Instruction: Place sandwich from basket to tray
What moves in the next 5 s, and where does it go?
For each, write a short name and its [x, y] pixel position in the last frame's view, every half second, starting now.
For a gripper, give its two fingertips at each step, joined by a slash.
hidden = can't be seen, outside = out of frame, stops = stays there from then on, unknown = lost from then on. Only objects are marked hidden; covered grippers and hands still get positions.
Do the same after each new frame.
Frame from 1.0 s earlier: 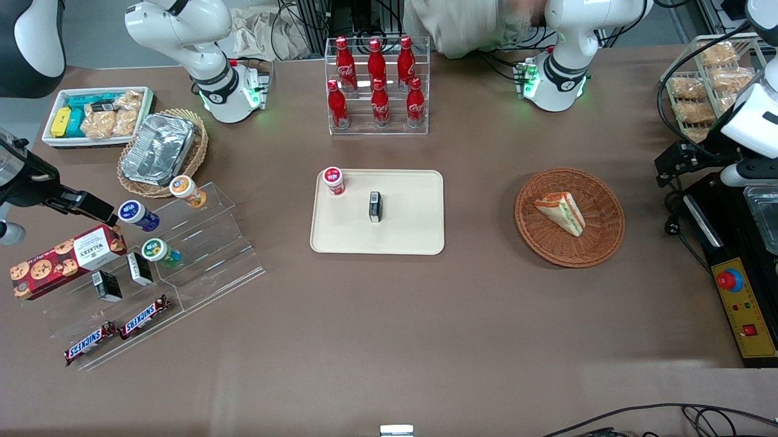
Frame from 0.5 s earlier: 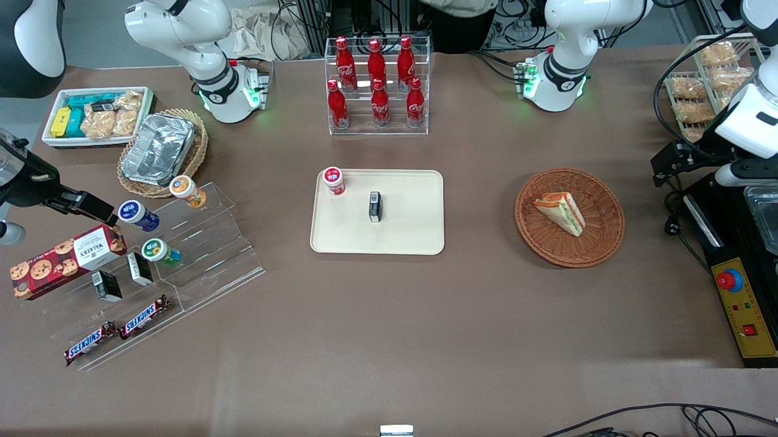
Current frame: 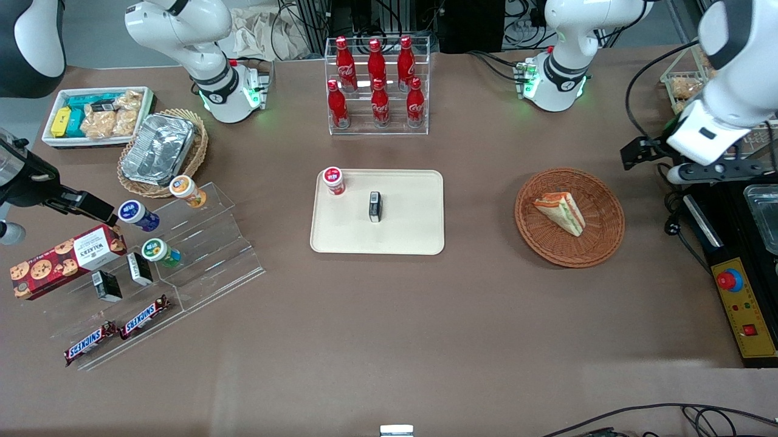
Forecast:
wrapped triangular sandwich: [562, 212] [562, 212] [562, 212] [562, 212] [562, 212] [562, 212] [564, 212] [579, 207] [606, 185] [624, 168] [614, 163]
gripper: [627, 167]/[672, 164] [589, 178]/[624, 166] [567, 197]/[594, 178] [557, 214]/[581, 193] [556, 213]/[578, 192] [555, 214]/[576, 191] [557, 213]/[572, 196] [580, 205]/[584, 200] [619, 177]/[625, 174] [636, 156]/[643, 154] [620, 151]/[627, 151]

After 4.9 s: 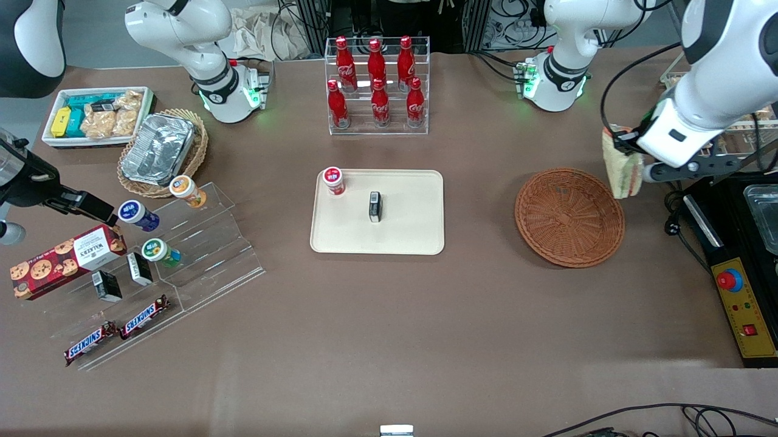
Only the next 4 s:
wrapped triangular sandwich: [622, 161] [565, 170] [508, 179] [457, 187] [432, 195] [428, 208] stops
gripper: [626, 152]/[634, 151] [567, 144]/[573, 144] [501, 151]/[507, 151] [447, 169]/[453, 168] [424, 179]/[429, 179] [422, 193]/[427, 192] [420, 199]/[428, 198] [435, 201]/[467, 194] [511, 198]/[553, 189]

